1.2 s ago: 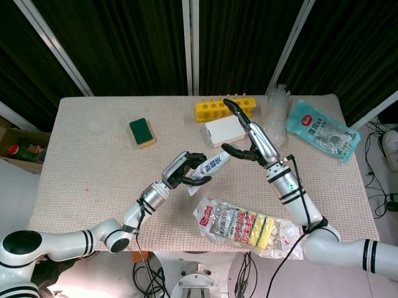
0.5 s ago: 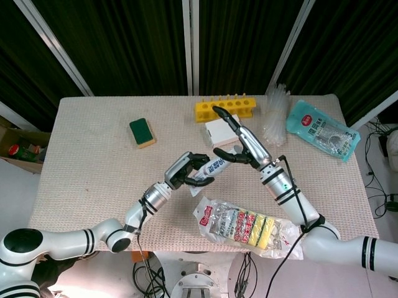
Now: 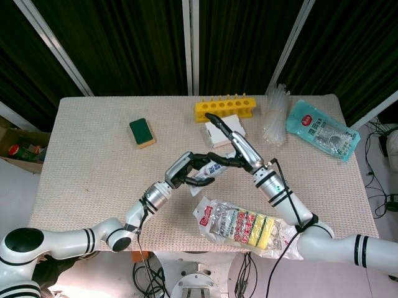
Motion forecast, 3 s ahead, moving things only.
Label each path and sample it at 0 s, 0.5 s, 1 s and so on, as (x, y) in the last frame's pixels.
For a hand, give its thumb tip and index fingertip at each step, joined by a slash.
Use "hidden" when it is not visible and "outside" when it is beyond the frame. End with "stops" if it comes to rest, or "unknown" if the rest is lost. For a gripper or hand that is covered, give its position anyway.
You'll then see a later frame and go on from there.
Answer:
white toothpaste tube: (212, 169) (209, 170) (204, 172) (196, 173) (186, 168) (191, 166) (201, 167)
left robot hand: (215, 179)/(208, 161) (215, 181)/(208, 162) (215, 183)/(206, 163) (208, 180)/(199, 161) (192, 177)/(186, 152) (167, 174)/(162, 136) (141, 171)/(131, 132)
right robot hand: (208, 154)/(205, 114) (201, 158)/(197, 118) (190, 161)/(186, 121) (197, 157)/(194, 114) (243, 143)/(244, 96) (263, 150)/(271, 106) (282, 159)/(297, 117)

